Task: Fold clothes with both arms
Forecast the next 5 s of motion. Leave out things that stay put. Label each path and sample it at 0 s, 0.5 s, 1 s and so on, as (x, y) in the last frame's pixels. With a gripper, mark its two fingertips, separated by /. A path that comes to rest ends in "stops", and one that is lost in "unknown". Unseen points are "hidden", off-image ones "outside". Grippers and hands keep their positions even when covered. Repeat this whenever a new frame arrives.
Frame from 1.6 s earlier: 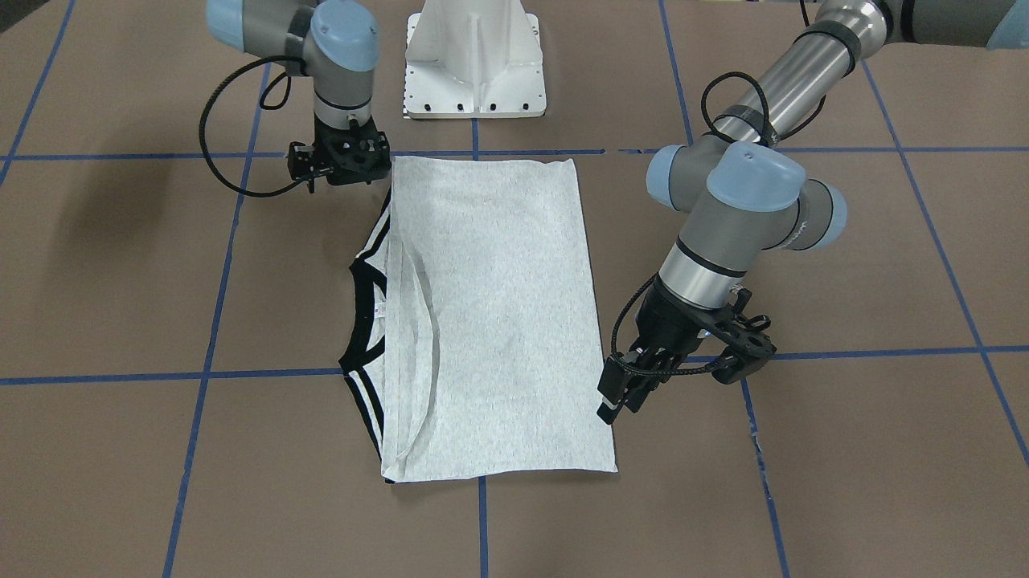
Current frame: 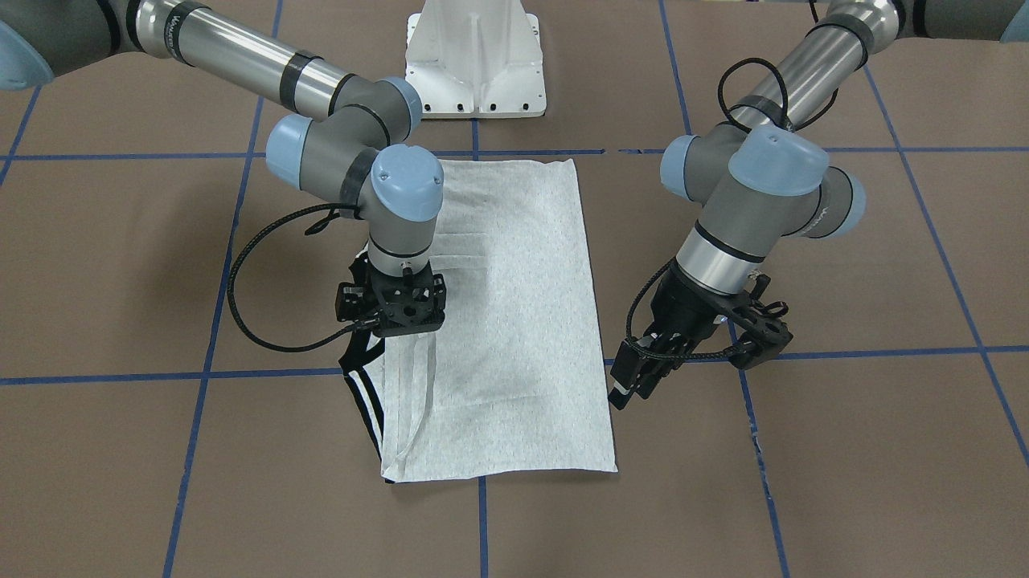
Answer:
robot's left gripper: (639, 396)/(615, 405) (639, 386)/(615, 395) (644, 382)/(621, 391) (645, 381)/(622, 389) (644, 380)/(621, 388) (643, 379)/(620, 388) (643, 380)/(620, 388) (644, 380)/(621, 388) (643, 375)/(620, 383) (617, 307)/(597, 314) (572, 210)/(554, 218)
robot's right gripper: (414, 323)/(358, 330) (385, 306)/(325, 312) (447, 230)/(397, 218) (452, 192)/(415, 174) (444, 190)/(408, 171) (438, 190)/(402, 171) (435, 187)/(402, 168) (423, 183)/(412, 177) (416, 189)/(412, 187) (416, 182)/(412, 179) (423, 163)/(419, 161)

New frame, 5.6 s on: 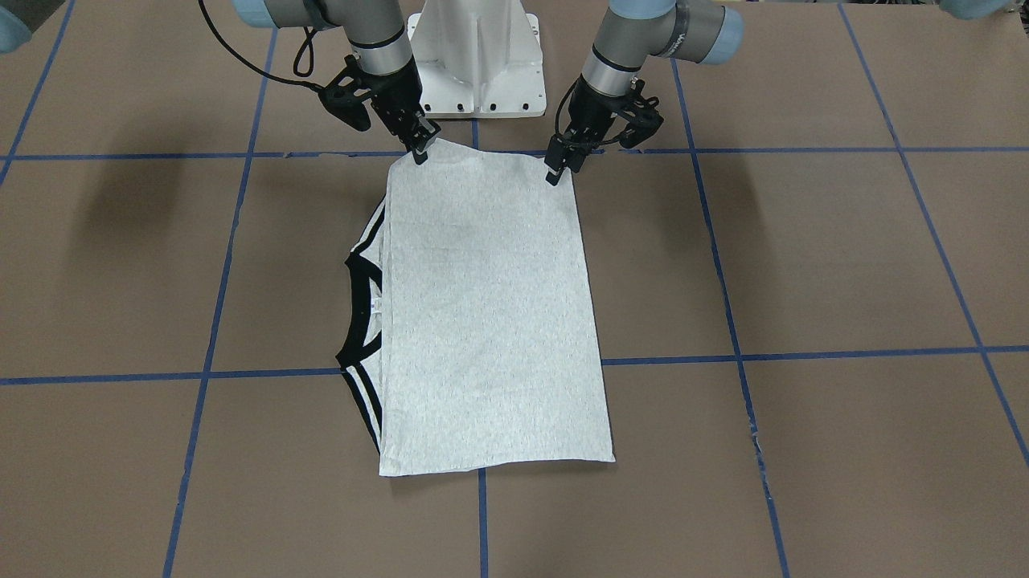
grey shirt with black trim: (484, 313) (484, 313) (483, 311) (482, 306) (477, 287) (474, 284) (471, 292) (472, 318) (473, 328) stops
robot's left gripper: (570, 173)/(550, 185) (571, 164)/(550, 176) (567, 160)/(550, 171) (555, 159)/(554, 159) (534, 117)/(533, 117) (538, 99)/(537, 99) (560, 173)/(560, 173) (577, 241)/(576, 241) (580, 274)/(579, 274) (601, 315)/(590, 321) (635, 355)/(619, 362)
robot's right gripper: (421, 162)/(417, 160) (422, 162)/(418, 160) (422, 162)/(418, 159) (421, 162)/(417, 160) (412, 135)/(408, 133) (395, 130)/(391, 127) (388, 206)/(384, 203) (403, 280)/(399, 277) (404, 304)/(400, 301) (401, 342)/(382, 327) (341, 415)/(293, 383)

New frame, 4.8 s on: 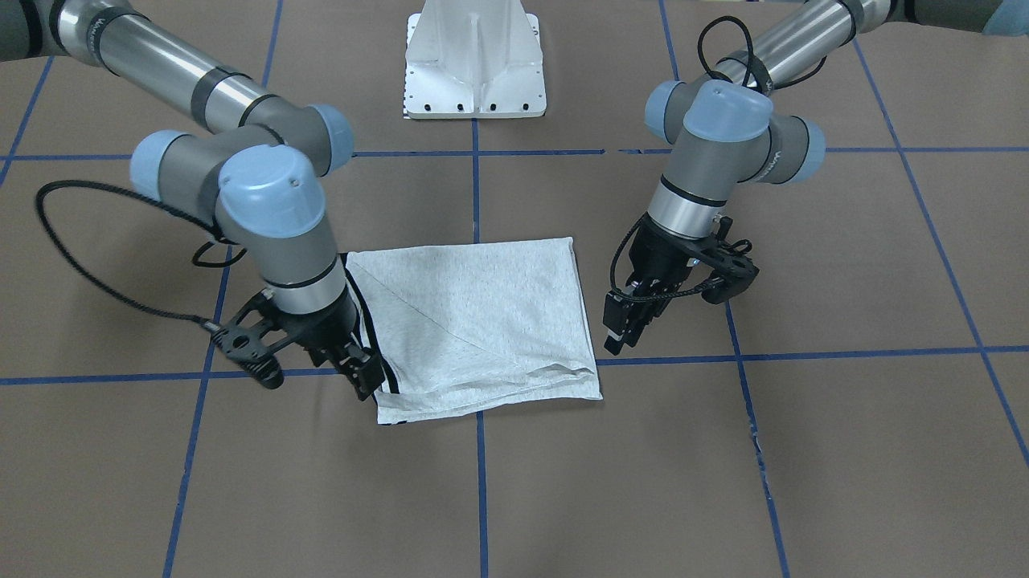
robot's left gripper: (626, 345)/(611, 353) (651, 360)/(632, 364) (745, 366)/(721, 363) (892, 347)/(866, 340) outside outside outside outside outside outside outside
robot's right gripper: (365, 393)/(325, 365) (303, 420)/(252, 392) (173, 405)/(113, 387) outside outside outside outside outside stops

